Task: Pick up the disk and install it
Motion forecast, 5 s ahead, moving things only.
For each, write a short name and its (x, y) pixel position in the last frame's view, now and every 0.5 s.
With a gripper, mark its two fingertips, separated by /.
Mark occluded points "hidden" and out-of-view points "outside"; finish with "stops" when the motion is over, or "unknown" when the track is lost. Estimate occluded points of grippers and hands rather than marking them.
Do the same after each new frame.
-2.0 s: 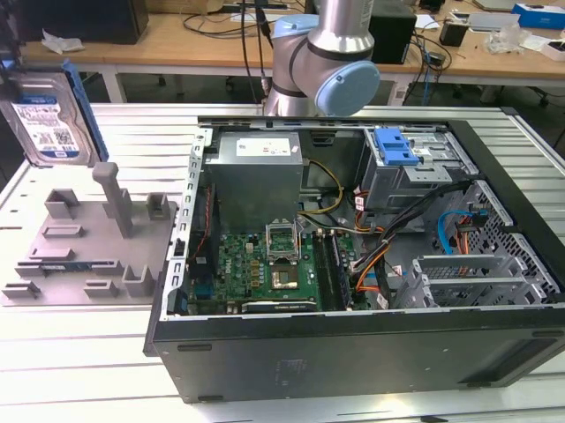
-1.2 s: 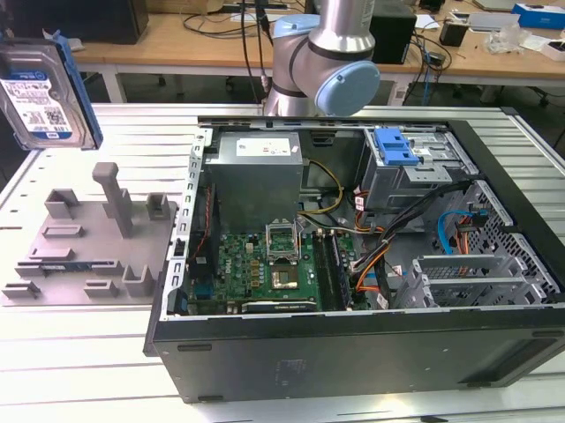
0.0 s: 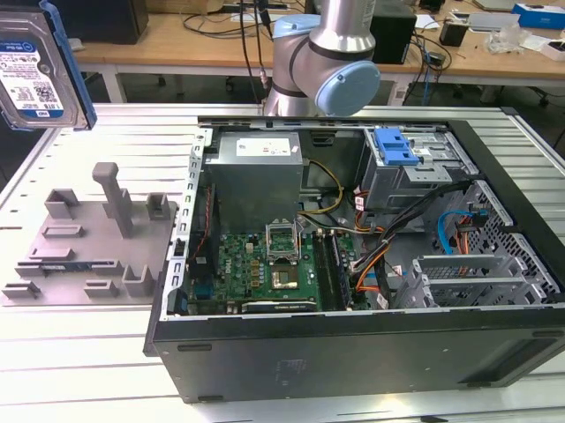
hard disk in blue caddy: (34, 67) (34, 67) (34, 67) (43, 71) (53, 75) (64, 78) (84, 82) (104, 86) (124, 89) (143, 93) (162, 97)
gripper: outside outside outside (3, 46)/outside (11, 48)/outside (23, 52)/(11, 63) (47, 57)/(36, 69) (68, 59)/(58, 71) (92, 61)/(83, 73) (111, 63)/(103, 76) (135, 66)/(128, 80)

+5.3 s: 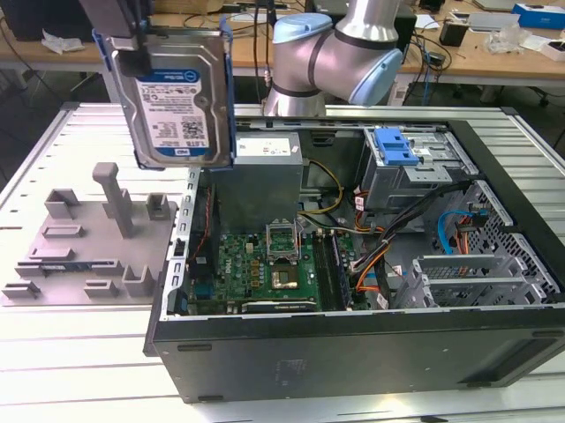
hard disk in blue caddy: (173, 99) (193, 103) (213, 108) (232, 115) (248, 124) (264, 134) (297, 140) (330, 146) (364, 152) (390, 157) (390, 157)
gripper: (144, 67)/(137, 81) (165, 72)/(160, 86) (184, 76)/(180, 91) (198, 81)/(194, 97) (209, 90)/(206, 107) (230, 100)/(228, 119) (253, 107)/(253, 126) (293, 113)/(295, 132) (330, 115)/(336, 135) (355, 117)/(362, 137) (355, 117)/(362, 137)

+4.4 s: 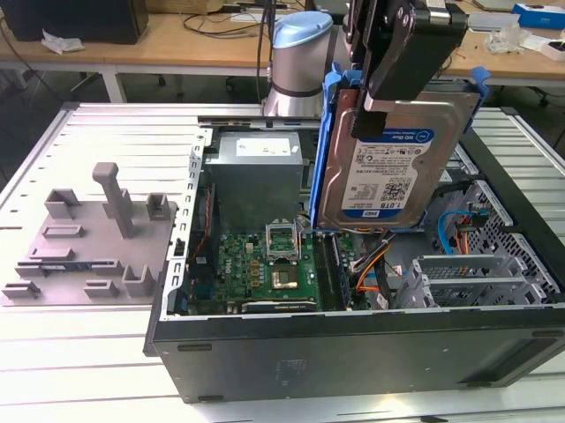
hard disk in blue caddy: (390, 157) (390, 157) (391, 157) (393, 158) (415, 164) (435, 169) (457, 174) (483, 176) (497, 178) (509, 180) (517, 181)
gripper: (354, 117)/(361, 137) (355, 117)/(362, 137) (355, 117)/(361, 137) (358, 118)/(365, 138) (378, 122)/(386, 143) (398, 128)/(408, 149) (428, 131)/(441, 153) (453, 132)/(467, 154) (467, 134)/(482, 156) (480, 136)/(496, 158) (494, 138)/(510, 160)

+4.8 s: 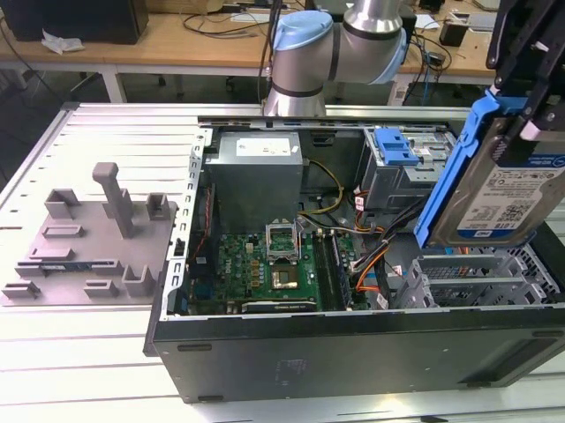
hard disk in blue caddy: (516, 181) (519, 181) (522, 182) (525, 183) (527, 182) (524, 179) stops
gripper: (487, 137)/(503, 159) (500, 139)/(516, 161) (501, 141)/(517, 162) (500, 141)/(517, 162) (500, 141)/(517, 162) (494, 136)/(512, 156) stops

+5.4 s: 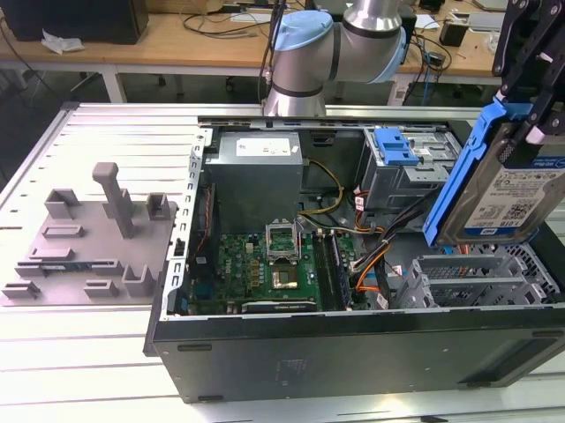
hard disk in blue caddy: (522, 182) (522, 185) (521, 190) (520, 194) (519, 198) (519, 200) (518, 202) (517, 204) (516, 206) (517, 212) (516, 213)
gripper: (494, 140)/(510, 160) (494, 143)/(510, 163) (494, 147)/(510, 168) (493, 153)/(509, 174) (493, 156)/(509, 178) (492, 160)/(508, 181) (492, 162)/(508, 183) (491, 165)/(507, 186) (490, 167)/(506, 189) (492, 173)/(508, 195) (492, 174)/(508, 196)

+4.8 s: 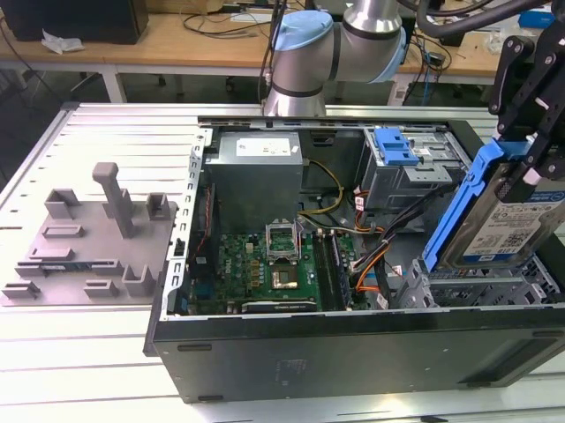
hard disk in blue caddy: (517, 214) (514, 210) (512, 211) (511, 214) (510, 216) (509, 218) (507, 221) (504, 224) (502, 226) (501, 227) (508, 220)
gripper: (492, 174)/(508, 196) (490, 172)/(506, 193) (488, 172)/(504, 194) (487, 174)/(502, 196) (488, 177)/(502, 198) (487, 180)/(500, 201) (485, 183)/(498, 204) (484, 185)/(497, 206) (481, 189)/(494, 210) (480, 192)/(492, 213) (485, 182)/(499, 204)

